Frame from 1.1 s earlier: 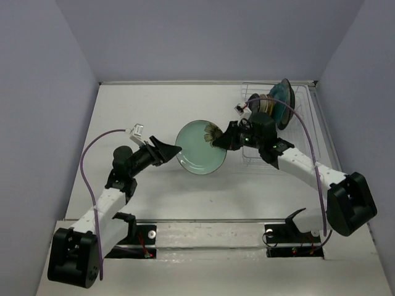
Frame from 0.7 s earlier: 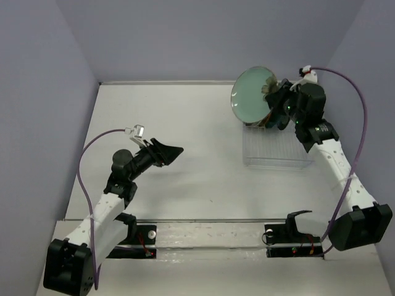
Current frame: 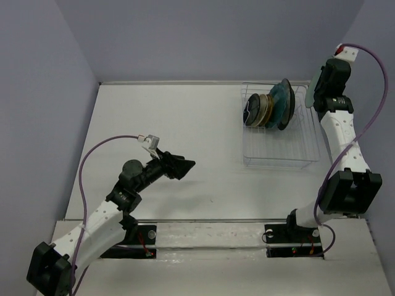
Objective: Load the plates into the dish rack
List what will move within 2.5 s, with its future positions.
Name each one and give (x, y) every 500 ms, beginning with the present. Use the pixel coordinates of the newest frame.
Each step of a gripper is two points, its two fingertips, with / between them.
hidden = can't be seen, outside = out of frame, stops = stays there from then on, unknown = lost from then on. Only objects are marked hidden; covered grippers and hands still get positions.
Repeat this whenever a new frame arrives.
pale green flower plate: (314, 88) (302, 104) (298, 109) (301, 108) stops
robot's left gripper: (183, 156)/(194, 161) (181, 157)/(194, 162) (180, 157)/(194, 161) (180, 158)/(194, 160) (179, 140)/(192, 144) (165, 126)/(182, 129)
robot's right gripper: (331, 82)/(333, 83) (313, 100)/(315, 100) (300, 104)/(316, 104) (310, 75)/(329, 88) (257, 124)/(261, 120) (252, 137)/(252, 131)

